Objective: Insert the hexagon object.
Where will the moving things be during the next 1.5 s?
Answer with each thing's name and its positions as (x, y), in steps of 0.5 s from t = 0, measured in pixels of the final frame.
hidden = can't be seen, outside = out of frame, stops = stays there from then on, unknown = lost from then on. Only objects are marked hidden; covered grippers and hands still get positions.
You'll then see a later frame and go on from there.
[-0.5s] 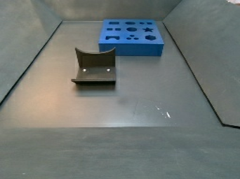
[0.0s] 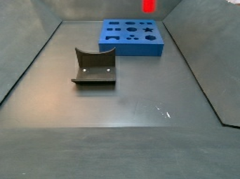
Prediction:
red hexagonal peg: (149, 5) (159, 11) (157, 16) (154, 19)

